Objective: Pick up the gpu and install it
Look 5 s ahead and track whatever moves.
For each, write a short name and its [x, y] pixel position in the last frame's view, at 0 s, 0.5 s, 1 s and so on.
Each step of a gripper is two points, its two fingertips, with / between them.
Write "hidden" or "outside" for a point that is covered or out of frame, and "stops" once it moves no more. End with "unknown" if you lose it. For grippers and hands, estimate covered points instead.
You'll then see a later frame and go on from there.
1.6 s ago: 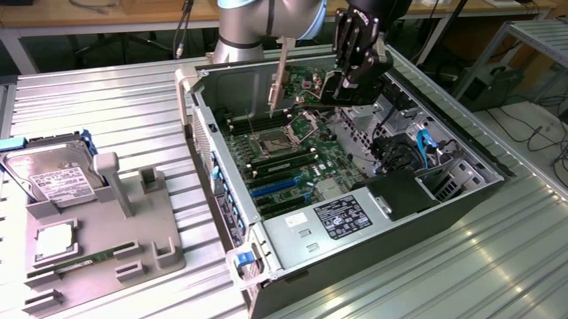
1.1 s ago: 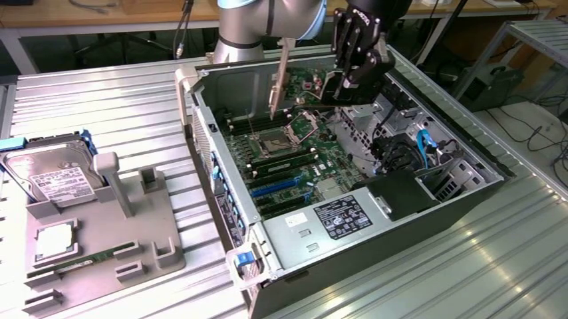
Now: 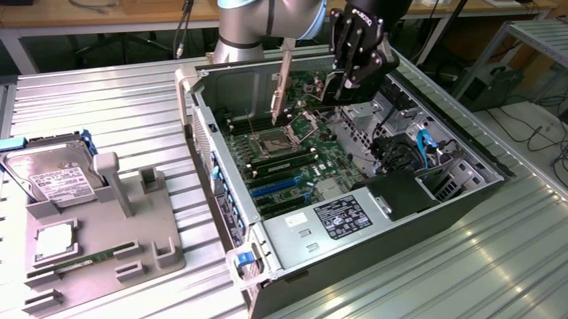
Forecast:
green graphics card: [326, 87] [326, 87] [326, 88] [326, 89] [326, 90] [326, 90] [325, 92] [325, 94] [325, 95] stops

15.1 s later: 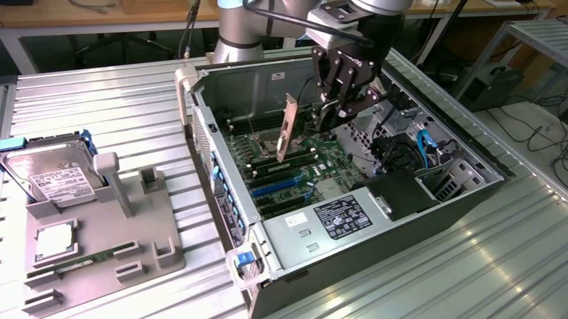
green graphics card: [319, 120] [319, 120] [319, 122] [318, 123] [316, 126] [314, 129] [311, 131] [308, 134] [304, 137] [293, 145] [287, 150]
gripper: [327, 117]/[335, 123] [327, 118]/[334, 125] [326, 119]/[334, 126] [326, 120]/[333, 127] [324, 124]/[331, 131] [322, 128]/[329, 135] [321, 133]/[326, 140] [320, 136]/[325, 143] [318, 138]/[323, 145] [306, 145]/[310, 152] [300, 149]/[305, 156]

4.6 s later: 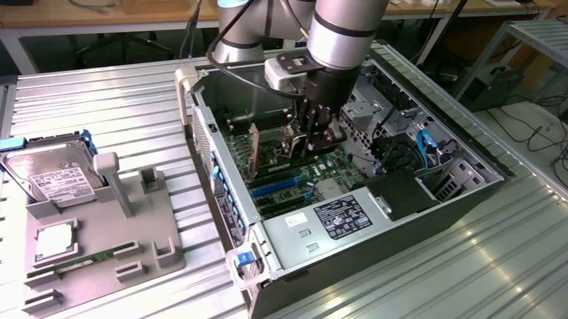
green graphics card: [291, 146] [286, 151] [282, 155] [280, 158] [279, 161] [277, 164] [276, 167] [276, 171] stops
gripper: [303, 146]/[308, 154] [299, 150]/[303, 157] [292, 153]/[297, 160] [291, 157]/[296, 165] [289, 162]/[294, 169] [287, 164]/[292, 172] [286, 167]/[290, 174] [286, 169]/[290, 177] stops

